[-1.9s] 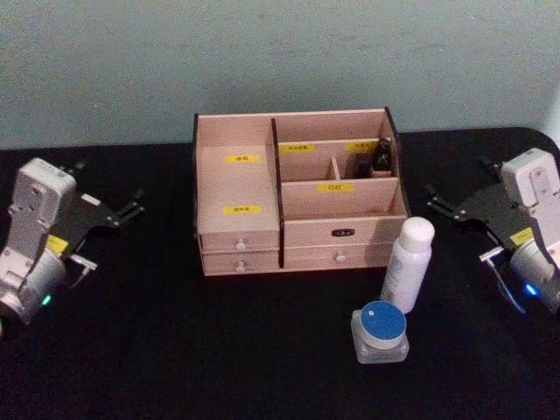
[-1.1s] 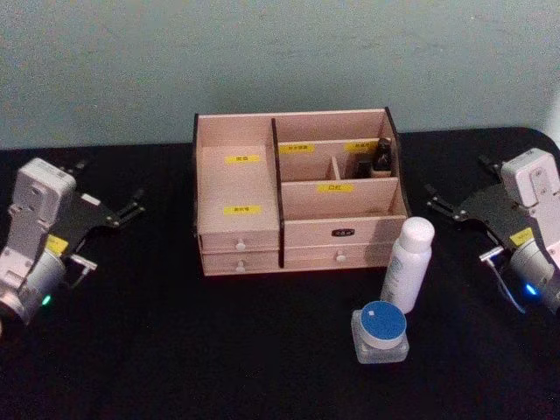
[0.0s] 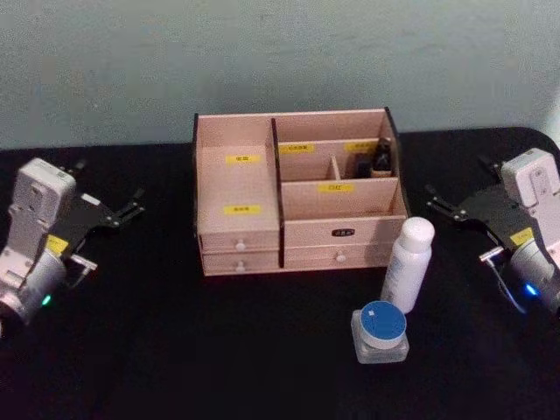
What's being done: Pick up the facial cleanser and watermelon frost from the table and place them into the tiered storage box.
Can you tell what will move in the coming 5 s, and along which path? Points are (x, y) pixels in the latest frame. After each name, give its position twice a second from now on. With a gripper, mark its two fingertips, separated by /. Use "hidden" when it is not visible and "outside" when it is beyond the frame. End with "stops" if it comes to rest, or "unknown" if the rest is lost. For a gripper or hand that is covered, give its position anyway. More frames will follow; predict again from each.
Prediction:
robot's right gripper: (431, 188)/(482, 160) (444, 198)/(496, 170) (456, 246)/(507, 217) (435, 281)/(481, 250) (403, 277)/(447, 245) (386, 264)/(430, 235) (383, 269)/(427, 240) (384, 272)/(428, 243) (387, 267)/(422, 245) (392, 264)/(418, 247) (393, 263)/(419, 246)

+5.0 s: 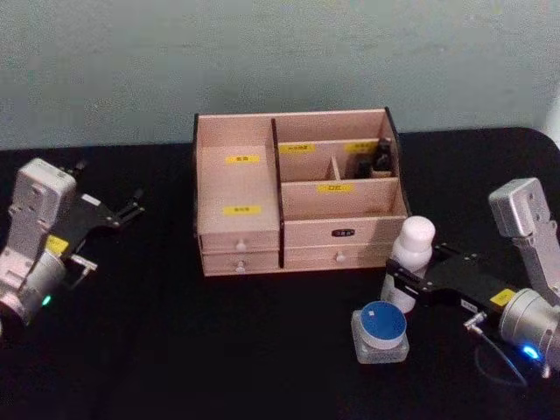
white spray bottle: (408, 264) (414, 221) (394, 159) (357, 125) (335, 120) (327, 122) (321, 127) (318, 139) (316, 152) (315, 159) (312, 159)
robot's right gripper: (393, 263)/(419, 246) (397, 219)/(425, 200) (377, 153)/(405, 136) (338, 122)/(366, 105) (317, 118)/(343, 103) (309, 119)/(335, 104) (307, 124)/(332, 110) (304, 139)/(329, 124) (300, 152)/(325, 137) (301, 157)/(325, 142) (295, 160)/(331, 138)

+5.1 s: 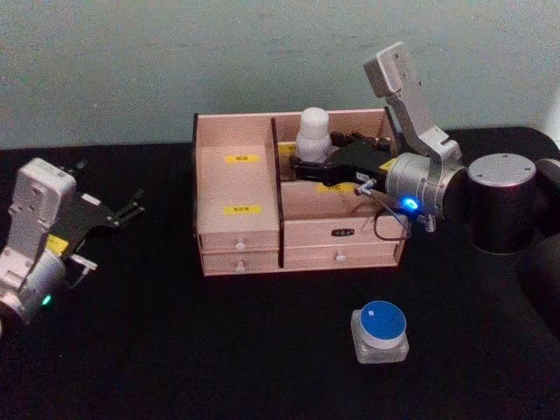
robot's right gripper: (294, 161)/(333, 137) (294, 158)/(334, 133) (312, 157)/(354, 127) (351, 254)/(389, 213) (364, 329)/(399, 285) (367, 340)/(401, 296) (367, 343)/(401, 300) (366, 345)/(401, 302) (366, 346)/(401, 303) (370, 338)/(395, 308) (370, 338)/(395, 308)

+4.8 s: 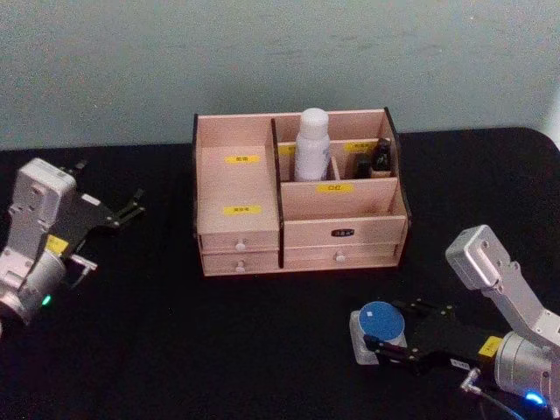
clear jar with blue lid: (379, 333) (377, 332) (344, 259) (305, 197) (265, 164) (248, 163) (244, 176) (241, 181) stops
robot's right gripper: (370, 338)/(395, 308) (368, 337)/(394, 306) (343, 270)/(369, 235) (294, 196)/(320, 163) (254, 161)/(278, 132) (237, 167)/(261, 139) (233, 177)/(257, 151) (232, 181)/(255, 155) (229, 184)/(259, 151) (228, 185)/(261, 149) (232, 129)/(270, 88)

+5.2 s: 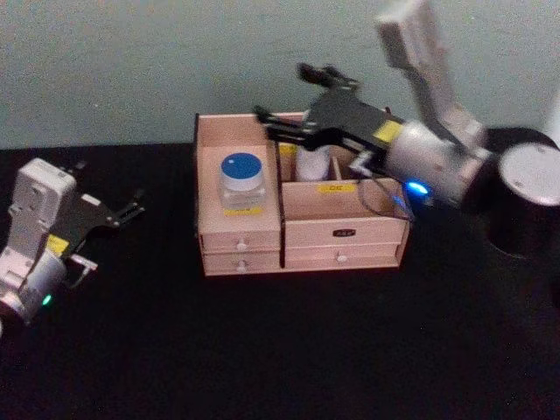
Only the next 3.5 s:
robot's right gripper: (263, 109)/(308, 68) (400, 124)/(459, 96) (444, 188)/(503, 171) (441, 218)/(496, 202) stops

